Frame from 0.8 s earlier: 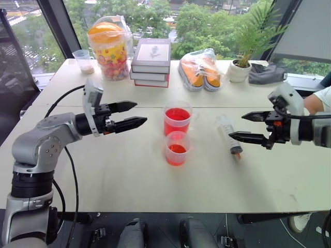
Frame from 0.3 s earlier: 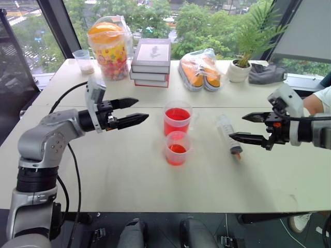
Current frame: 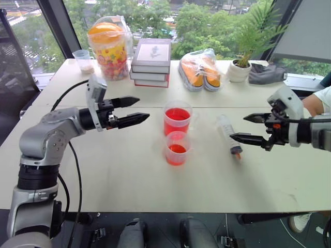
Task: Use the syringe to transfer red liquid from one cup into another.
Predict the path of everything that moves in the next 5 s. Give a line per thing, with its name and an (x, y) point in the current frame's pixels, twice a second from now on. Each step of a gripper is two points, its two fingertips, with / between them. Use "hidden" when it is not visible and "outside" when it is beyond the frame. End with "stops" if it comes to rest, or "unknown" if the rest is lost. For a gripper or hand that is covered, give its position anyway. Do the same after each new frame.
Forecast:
large clear plastic syringe: (230, 136) (230, 136) (230, 136) (229, 135) (211, 96) (189, 79) (172, 93) (171, 97) (170, 99) (172, 97) (173, 95)
left gripper: (140, 99)/(150, 115) (145, 97)/(155, 114) (146, 101)/(156, 118) (146, 101)/(157, 118) (147, 97)/(157, 115) (149, 89)/(160, 106) (154, 78)/(164, 96) (163, 73)/(169, 85) (170, 73)/(171, 75) (172, 69)/(173, 71) (173, 65)/(175, 67)
right gripper: (230, 136)/(243, 118) (220, 131)/(235, 120) (217, 132)/(232, 121) (215, 130)/(228, 122) (199, 89)/(211, 83) (179, 72)/(192, 67) (162, 87)/(176, 83) (162, 93)/(175, 87) (160, 95)/(173, 89) (162, 93)/(176, 89) (163, 93)/(177, 88)

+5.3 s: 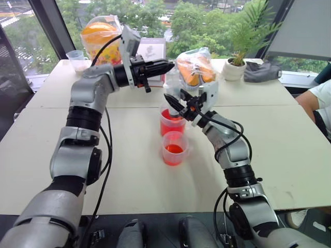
large clear plastic syringe: (174, 95) (172, 94) (174, 87) (184, 81) (181, 96) (179, 112) (177, 113) (175, 115) (175, 115) (190, 98) (215, 99)
left gripper: (173, 63)/(175, 65) (172, 55)/(177, 63) (163, 49)/(173, 66) (158, 57)/(167, 74) (171, 63)/(179, 79) (184, 69)/(190, 84) (184, 76)/(187, 82) (183, 81)/(185, 86) (177, 80)/(181, 87) (154, 74)/(165, 89) (143, 86)/(157, 100)
right gripper: (164, 94)/(177, 88) (162, 95)/(176, 89) (165, 87)/(179, 81) (173, 77)/(188, 73) (171, 95)/(186, 90) (168, 113)/(184, 107) (166, 113)/(182, 107) (163, 113)/(180, 106) (163, 113)/(180, 105) (179, 92)/(195, 86) (205, 90)/(218, 85)

